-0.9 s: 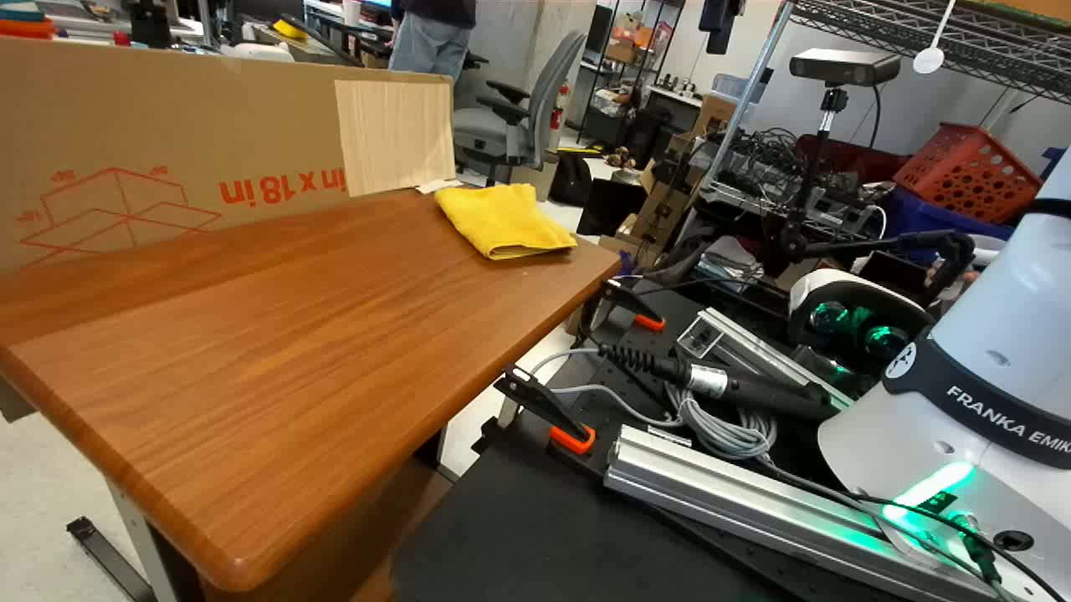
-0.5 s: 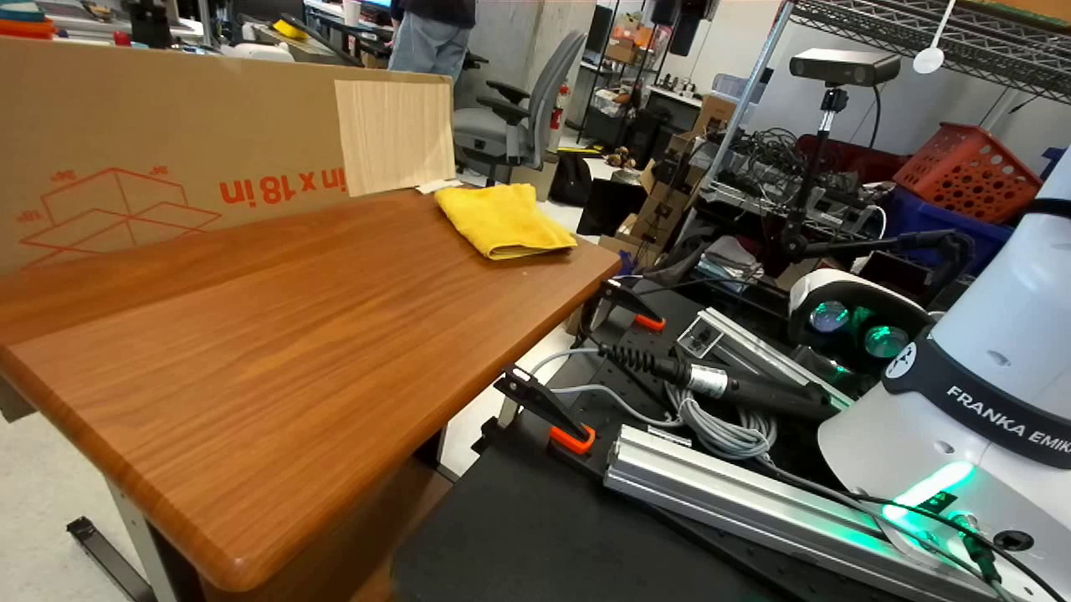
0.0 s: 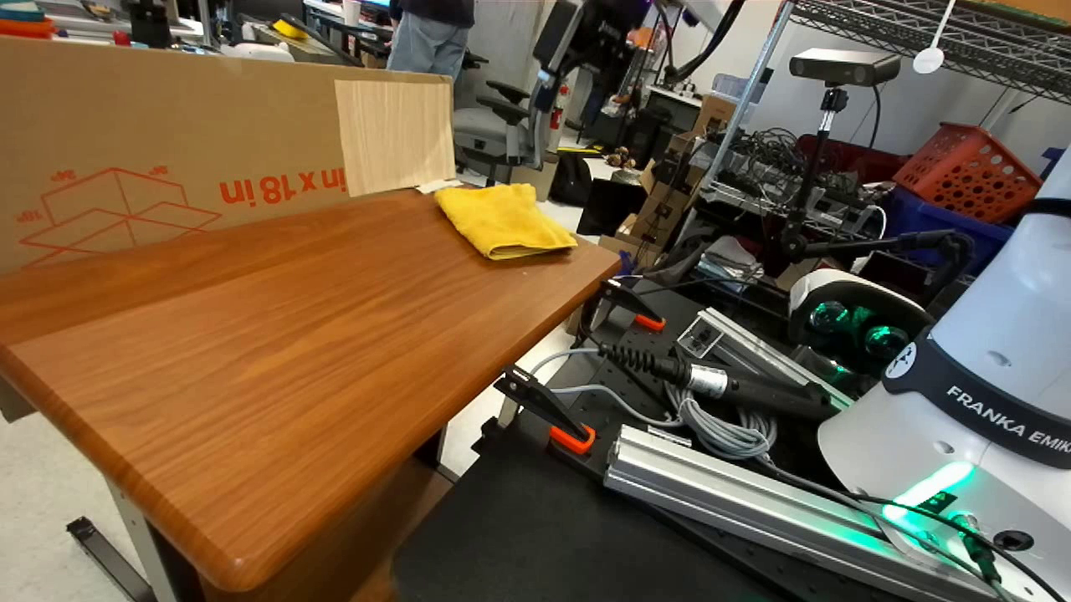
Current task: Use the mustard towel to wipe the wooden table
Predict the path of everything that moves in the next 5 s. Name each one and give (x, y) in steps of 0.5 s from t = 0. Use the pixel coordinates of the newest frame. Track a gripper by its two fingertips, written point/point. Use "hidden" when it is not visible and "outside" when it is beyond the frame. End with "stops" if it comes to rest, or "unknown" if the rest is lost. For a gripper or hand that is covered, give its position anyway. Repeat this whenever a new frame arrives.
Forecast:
mustard yellow towel: (504, 221) (504, 221) (505, 222) (507, 223) (506, 226) (486, 245) (474, 291) (448, 322) (410, 328) (406, 316) (369, 291)
gripper: (585, 121)/(544, 110) (572, 171)/(528, 167) (552, 173)/(504, 164) (531, 206)/(480, 199) (534, 244)/(484, 243) (505, 258)/(457, 271) (504, 292)/(469, 329) (473, 311)/(446, 364) (432, 317)/(405, 371) (421, 287)/(386, 326) (410, 269)/(364, 301)

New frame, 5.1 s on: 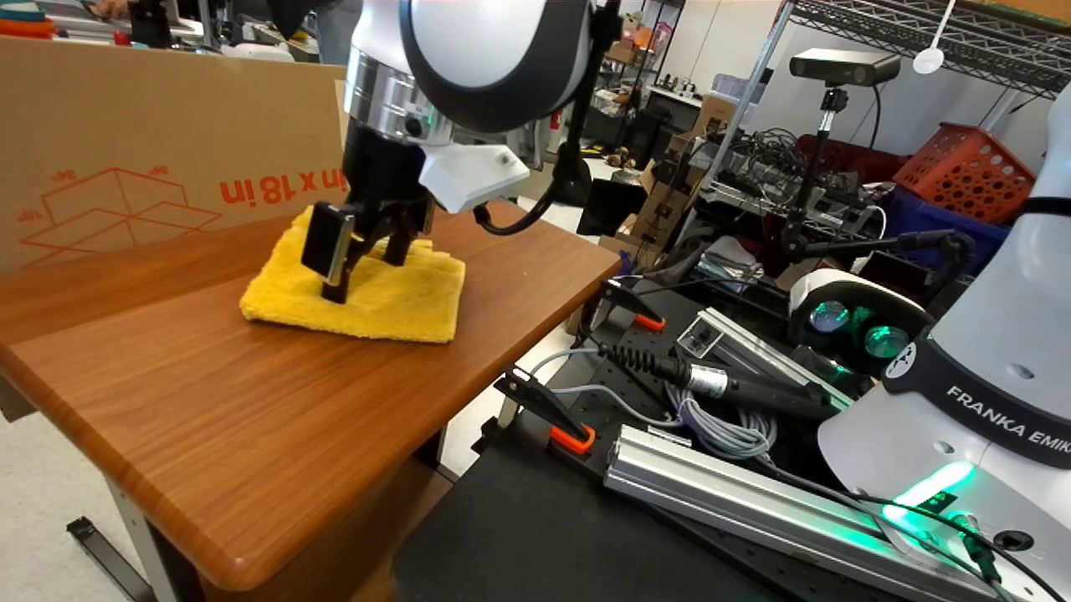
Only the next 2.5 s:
mustard yellow towel: (356, 284) (392, 262) (503, 239) (501, 266) (437, 290) (373, 313)
gripper: (390, 267)/(338, 297) (421, 255)/(369, 277) (525, 245)/(484, 260) (507, 269)/(476, 302) (421, 311)/(388, 368) (380, 278)/(335, 331)

